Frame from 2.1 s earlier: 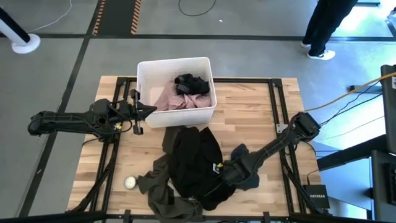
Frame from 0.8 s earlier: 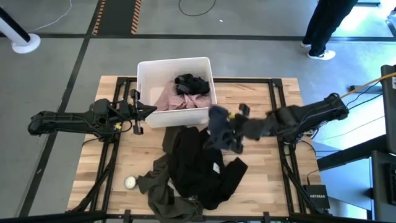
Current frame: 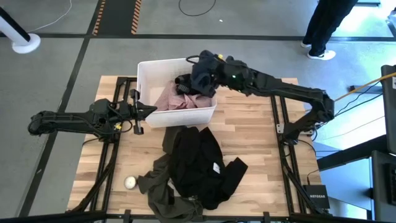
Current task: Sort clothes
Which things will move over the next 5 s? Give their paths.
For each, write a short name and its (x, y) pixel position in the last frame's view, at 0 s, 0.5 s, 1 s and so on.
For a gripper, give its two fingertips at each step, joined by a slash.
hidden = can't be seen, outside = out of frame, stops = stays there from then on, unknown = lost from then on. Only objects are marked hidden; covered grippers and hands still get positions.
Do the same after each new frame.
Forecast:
navy blue cloth: (204, 74) (199, 91) (198, 91) (198, 91) (198, 91) (198, 91) (198, 91) hidden hidden hidden hidden
black garment: (203, 168) (203, 168) (203, 168) (203, 168) (203, 168) (204, 167) (206, 161) (200, 139) (195, 118) (191, 91) (190, 79)
robot's right gripper: (204, 74)/(207, 69) (205, 83)/(210, 74) (211, 101)/(214, 90) (211, 148)/(211, 136) (202, 168)/(201, 156) (194, 165)/(192, 155) (195, 156)/(195, 155) (188, 147)/(188, 146) (186, 98)/(186, 98) (197, 22)/(198, 21) (187, 34)/(188, 34)

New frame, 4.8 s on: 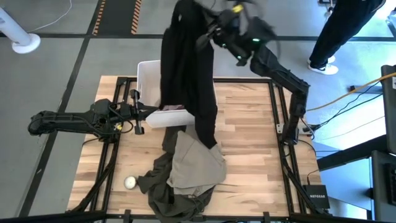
black garment: (189, 71) (191, 91) (192, 95) (192, 95) (192, 95) (192, 95) (192, 95) (191, 94) (186, 85) stops
robot's right gripper: (199, 6)/(200, 5) (188, 64)/(189, 62) (201, 85)/(205, 75) (220, 115)/(221, 104) (216, 123)/(219, 114) (216, 126)/(220, 118) (207, 132)/(210, 124) (198, 128)/(198, 128) (184, 95)/(184, 94) (199, 90)/(199, 89) (202, 83)/(203, 81)

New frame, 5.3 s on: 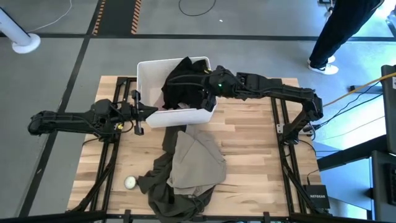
beige garment: (196, 162) (196, 162) (196, 162) (196, 162) (197, 160) (196, 156) (192, 154) (189, 145) (188, 111) (189, 69) (189, 51)
robot's right gripper: (199, 91)/(203, 83) (204, 89)/(210, 77) (205, 156)/(204, 142) (191, 173)/(188, 161) (188, 167)/(185, 156) (192, 160)/(192, 159) (188, 158)/(188, 157) (189, 129)/(189, 128) (195, 78)/(195, 77) (208, 21)/(209, 20) outside

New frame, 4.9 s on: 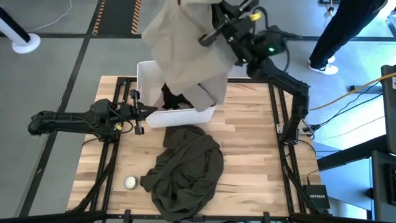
beige garment: (189, 48) (187, 62) (184, 75) (181, 89) stops
robot's right gripper: outside (176, 40)/(177, 39) (184, 75)/(185, 74) (184, 69)/(189, 59) (205, 126)/(205, 114) (218, 167)/(216, 157) (222, 173)/(220, 162) (221, 170)/(219, 158) (219, 171)/(218, 154) (214, 183)/(209, 166) (215, 184)/(209, 168)

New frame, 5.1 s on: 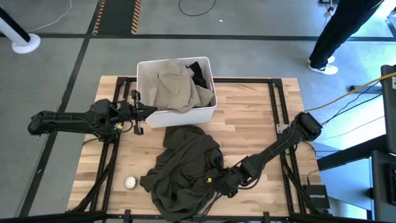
dark olive garment: (184, 173) (183, 172) (178, 171) (175, 170) (175, 170) (175, 167) (175, 164) (179, 148) (182, 130) (186, 107) (201, 54)
robot's right gripper: (215, 184)/(208, 168) (213, 178)/(206, 165) (200, 170)/(193, 157) (199, 170)/(195, 155) (199, 169)/(196, 156) (198, 162)/(197, 159) (192, 156)/(192, 154) (191, 135)/(192, 132) (194, 111)/(195, 107) (202, 85)/(203, 82) (225, 27)/(228, 23)

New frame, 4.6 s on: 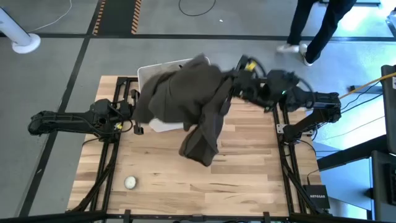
dark olive garment: (187, 102) (205, 42) (179, 55) (186, 81) (183, 83) (181, 85) stops
robot's left gripper: (157, 108)/(157, 108) (157, 108)/(157, 108) (157, 108)/(157, 108) (157, 108)/(157, 108) (157, 108)/(157, 108) (157, 108)/(157, 108) (157, 108)/(157, 108) (156, 108)/(156, 108) (149, 114)/(149, 114) (148, 115)/(148, 115) (153, 123)/(153, 123)
robot's right gripper: (205, 76)/(207, 72) (230, 16)/(232, 12) (197, 15)/(200, 12) (190, 56)/(191, 53) (181, 92)/(182, 89) (179, 95)/(183, 88) (176, 76)/(181, 67) (193, 84)/(197, 74) (222, 96)/(226, 83) (234, 121)/(235, 110) (233, 129)/(235, 118)

